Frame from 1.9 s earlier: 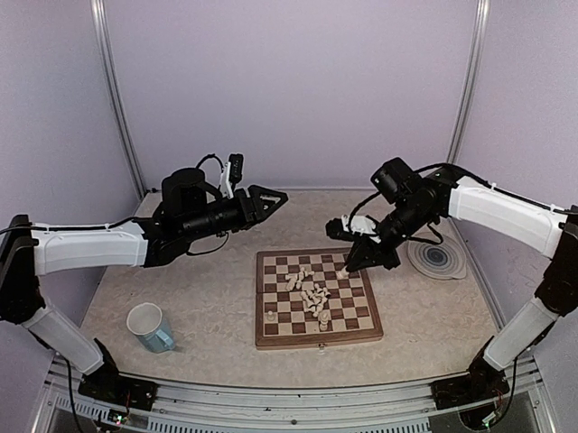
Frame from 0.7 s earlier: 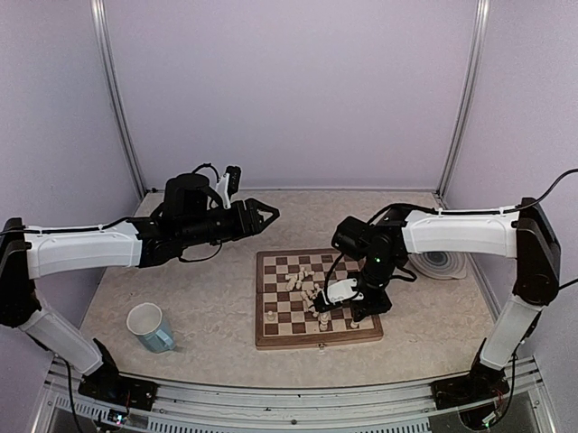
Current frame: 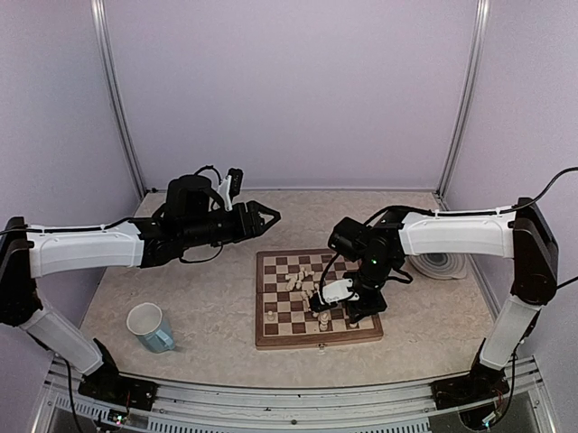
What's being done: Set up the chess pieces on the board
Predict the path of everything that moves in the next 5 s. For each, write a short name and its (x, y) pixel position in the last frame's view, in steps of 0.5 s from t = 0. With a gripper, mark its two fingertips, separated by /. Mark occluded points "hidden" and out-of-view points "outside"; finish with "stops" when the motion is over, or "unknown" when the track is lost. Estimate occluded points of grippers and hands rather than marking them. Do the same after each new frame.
white chess pawn: (303, 272) (303, 272) (303, 272) (303, 272) (305, 269) (308, 261) hidden hidden hidden (318, 245) (319, 241)
robot's left gripper: (263, 222)/(278, 216) (264, 230)/(281, 227) (267, 262)/(284, 265) (262, 272)/(280, 274) (262, 272)/(280, 273) (278, 266)/(293, 264) (293, 263)/(304, 259) (301, 266)/(308, 263) (306, 266)/(310, 264) (312, 260)/(314, 258) (313, 241)/(315, 241)
robot's right gripper: (352, 322)/(349, 314) (346, 307)/(342, 295) (328, 266)/(328, 257) (315, 276)/(315, 264) (310, 275)/(310, 271) (315, 266)/(315, 264) (312, 263)/(312, 260) (313, 265)/(313, 263) (313, 265)/(313, 262) (341, 218)/(340, 206) (343, 232)/(338, 229)

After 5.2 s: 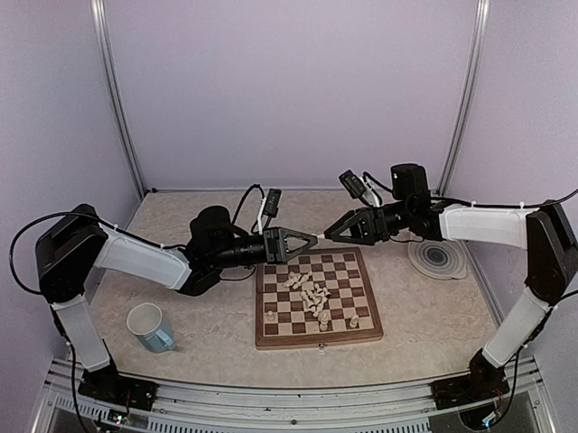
white chess pawn: (320, 236) (322, 236) (328, 232) (342, 238) (366, 290) (364, 309) stops
robot's left gripper: (315, 241)/(316, 240) (319, 239)/(320, 239) (319, 242)/(323, 240) (299, 237)/(309, 237) (276, 242)/(288, 243) (271, 250)/(283, 250) (271, 250)/(284, 250) (273, 253)/(285, 253) (274, 253)/(287, 254) (272, 266)/(285, 267) (273, 275)/(286, 275)
robot's right gripper: (333, 237)/(326, 235) (328, 237)/(324, 236) (323, 234)/(323, 233) (350, 239)/(350, 236) (368, 292)/(367, 289) (367, 309)/(366, 306) (365, 310)/(364, 306) (363, 314)/(360, 304) (361, 301)/(356, 286) (333, 259)/(332, 247) (315, 273)/(313, 260)

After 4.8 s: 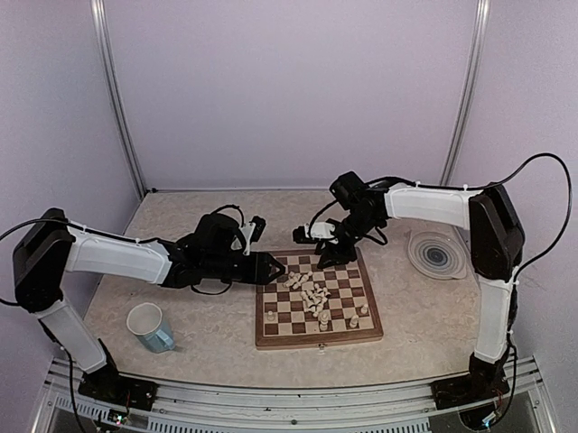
white chess pawn: (307, 275) (307, 276) (306, 278) (308, 275) (309, 269) (309, 264) hidden (310, 257) (311, 245) (314, 242) (316, 241)
robot's left gripper: (270, 270)/(284, 271) (282, 280)/(291, 279) (289, 287)/(296, 285) (289, 286)/(297, 284) (284, 285)/(295, 281) (296, 267)/(304, 264) (301, 268)/(305, 266) (305, 262)/(307, 261) (306, 246)/(308, 245) stops
robot's right gripper: (319, 267)/(317, 254) (312, 284)/(309, 272) (312, 283)/(311, 279) (314, 277)/(313, 273) (313, 275)/(312, 271) (311, 269)/(310, 264) (309, 268)/(308, 264) (314, 255)/(313, 241) (333, 232)/(329, 227) (321, 241)/(315, 236) (318, 242)/(316, 239)

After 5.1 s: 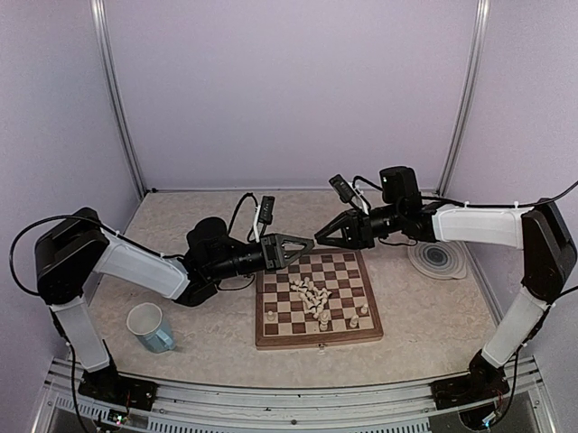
white chess pawn: (316, 241) (313, 234) (326, 251) (346, 295) (350, 310) stops
robot's left gripper: (311, 245)/(312, 244) (310, 246)/(313, 245) (284, 242)/(295, 238) (277, 250)/(290, 246) (277, 253)/(289, 249) (277, 257)/(289, 253) (277, 258)/(289, 254) (276, 264)/(289, 260) (275, 268)/(289, 265) (278, 263)/(292, 260) (283, 265)/(297, 262)
robot's right gripper: (318, 241)/(316, 239) (316, 240)/(316, 239) (330, 246)/(330, 243) (348, 297)/(347, 294) (351, 310)/(350, 307) (350, 313)/(348, 308) (345, 309)/(341, 299) (327, 289)/(324, 278) (327, 296)/(326, 285) (329, 294)/(329, 284) (333, 286)/(334, 281)

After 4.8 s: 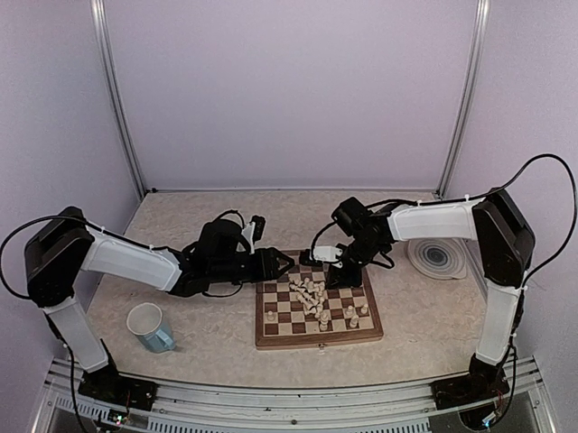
white chess pawn: (322, 286) (322, 286) (317, 285) (314, 286) (311, 285) (315, 276) (320, 267) (318, 261) hidden hidden hidden
white chess piece: (295, 288) (295, 288) (295, 288) hidden hidden hidden (285, 281) stops
robot's left gripper: (279, 266)/(293, 263) (284, 267)/(298, 264) (290, 280)/(295, 279) (300, 296)/(300, 296) (296, 283)/(296, 283) (302, 275)/(307, 274) (300, 269)/(309, 266) (303, 265)/(311, 260) (311, 264)/(316, 258) (313, 261)/(316, 256) (302, 266)/(307, 261)
robot's right gripper: (330, 287)/(330, 282) (332, 290)/(333, 280) (323, 291)/(321, 279) (318, 294)/(316, 284) (315, 287)/(315, 281) (325, 274)/(325, 269) (324, 271)/(324, 266) (322, 265)/(321, 259) (321, 265)/(320, 260) (321, 266)/(320, 259) (331, 285)/(329, 275)

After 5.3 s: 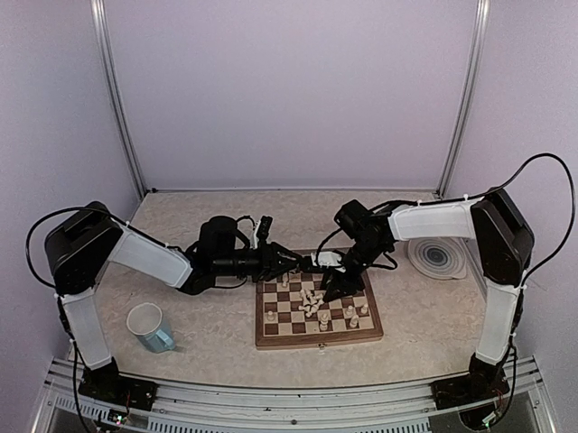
white chess pawn: hidden (295, 255) hidden hidden (289, 240) (292, 242) (292, 242) (292, 242) hidden hidden hidden
white chess piece: (319, 303) (316, 296) (321, 268) (319, 259) (317, 251) (317, 251) (317, 251) (317, 251) (317, 251) hidden hidden
robot's left gripper: (295, 264)/(301, 259) (290, 265)/(296, 260) (295, 263)/(302, 257) (304, 264)/(310, 258) (276, 236)/(285, 231) (278, 215)/(290, 213) (282, 233)/(294, 233) (286, 238)/(296, 238) (291, 242)/(294, 242) (324, 240)/(327, 241) (336, 282)/(339, 284)
robot's right gripper: (326, 300)/(323, 288) (321, 299)/(320, 294) (326, 271)/(325, 267) (325, 268)/(324, 262) (336, 246)/(339, 235) (327, 239)/(332, 230) (351, 241)/(357, 228) (352, 242)/(358, 228) (352, 242)/(359, 228) (363, 237)/(371, 224) (367, 238)/(374, 225)

